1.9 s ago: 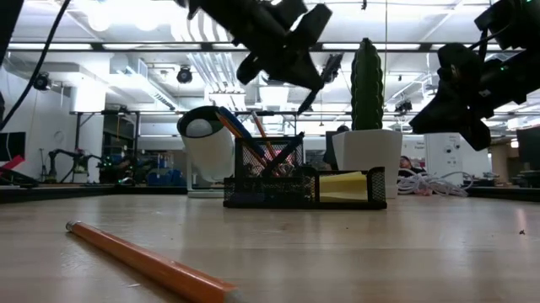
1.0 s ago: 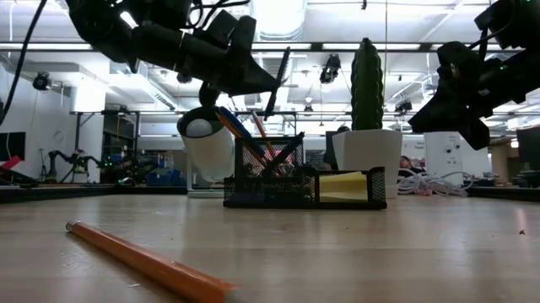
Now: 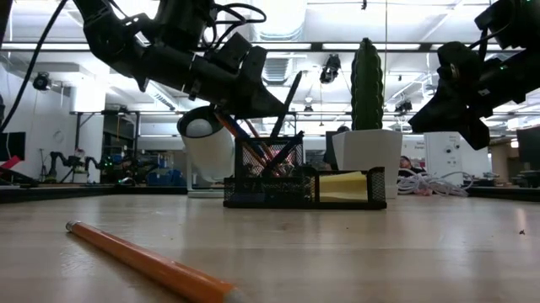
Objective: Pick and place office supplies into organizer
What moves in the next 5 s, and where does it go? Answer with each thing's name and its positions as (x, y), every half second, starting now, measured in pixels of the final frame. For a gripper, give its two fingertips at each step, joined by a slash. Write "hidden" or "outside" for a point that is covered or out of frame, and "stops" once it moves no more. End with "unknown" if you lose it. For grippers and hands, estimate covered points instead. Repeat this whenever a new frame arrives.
black pen: (288, 106) (288, 119) (289, 131) (289, 141) (289, 141) (289, 141) (291, 139) (302, 128) (312, 117) (305, 121) (298, 126)
robot's left gripper: (282, 110)/(284, 109) (279, 112)/(286, 107) (289, 93)/(296, 87) (291, 96)/(306, 88) (302, 122)/(317, 111) (301, 125)/(314, 118) (306, 121)/(309, 120) (311, 113)/(312, 113) (325, 91)/(325, 91) (314, 92)/(315, 91) (307, 103)/(308, 102)

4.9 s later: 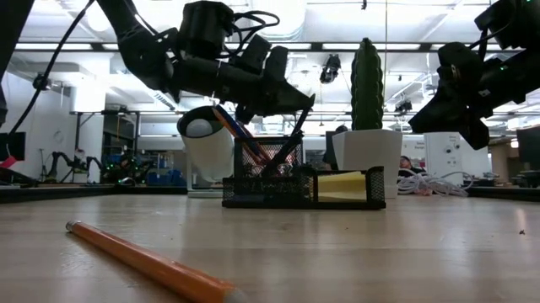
black pen: (299, 125) (295, 132) (283, 153) stops
robot's left gripper: (307, 102)/(308, 102) (305, 108)/(306, 108) (305, 109)/(311, 102) (304, 63)/(312, 50) outside outside outside outside outside outside outside
robot's right gripper: (408, 127)/(410, 130) (408, 127)/(410, 130) (408, 127)/(410, 130) (408, 127)/(410, 130) (407, 119)/(408, 123) (404, 1)/(401, 8) outside outside outside outside outside/(171, 26)

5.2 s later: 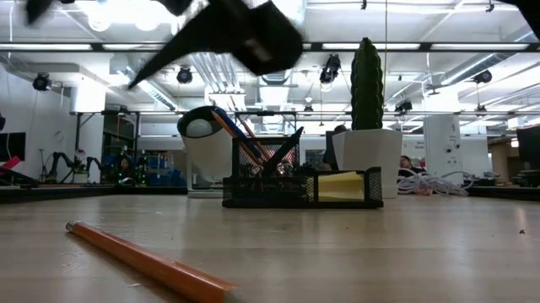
robot's right gripper: (71, 27)/(149, 83) (50, 44)/(122, 97) outside/(84, 62) (66, 61)/(164, 126) (129, 152)/(239, 202) outside/(147, 192) outside (13, 145)/(87, 176) (38, 137)/(104, 166) (50, 162)/(125, 190) outside

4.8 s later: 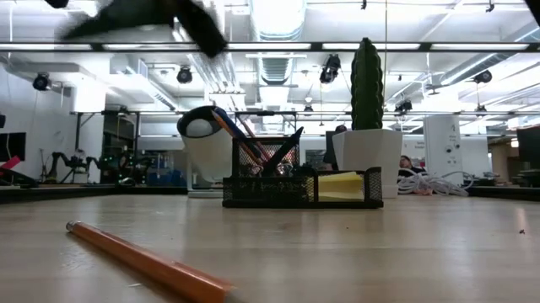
robot's left gripper: outside outside outside outside outside outside (151, 78)/(104, 45) (117, 146)/(62, 129) (137, 192)/(82, 189) (134, 212)/(80, 216) (127, 220)/(64, 226)
robot's right gripper: outside/(57, 64) outside outside outside outside (439, 9)/(439, 9) (439, 15)/(439, 15) (439, 17)/(439, 17) stops

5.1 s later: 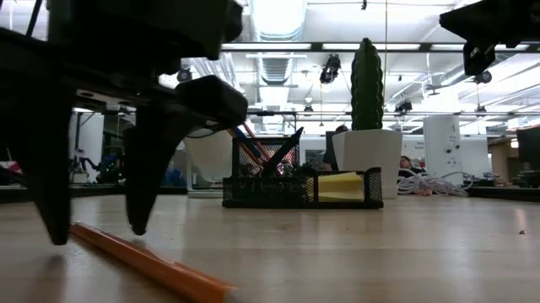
orange pencil: (159, 265) (142, 267) (132, 258) (167, 225) (185, 151) (281, 74) (315, 61) (311, 80) (300, 95) (289, 113) (284, 121)
robot's left gripper: (132, 220)/(71, 226) (114, 238)/(49, 245) (80, 242)/(74, 243) (96, 219)/(95, 219) (122, 160)/(122, 160) (241, 82)/(241, 82) (297, 69)/(297, 69) (295, 95)/(295, 95) (290, 104)/(291, 104) (281, 121)/(281, 121) (280, 126)/(280, 126)

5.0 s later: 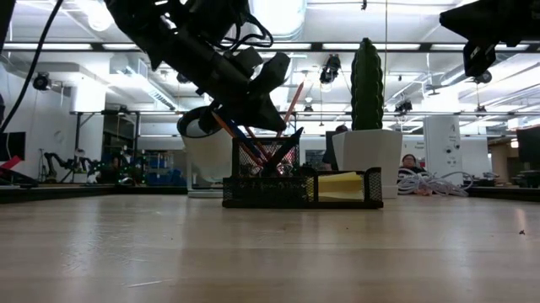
orange pencil: (284, 121) (289, 119) (288, 122) (289, 121) (293, 122) (296, 129) stops
black mesh desk organizer: (302, 173) (302, 173) (298, 167) (298, 169) (295, 172) (288, 175) stops
robot's left gripper: (280, 126)/(280, 126) (279, 129)/(280, 128) (275, 136)/(276, 136) (278, 134)/(279, 134) (279, 134)/(281, 133) (279, 132)/(287, 129) (283, 102)/(290, 96) (292, 85)/(303, 78) (309, 100)/(325, 92) (308, 112)/(324, 107) (310, 113)/(320, 110)

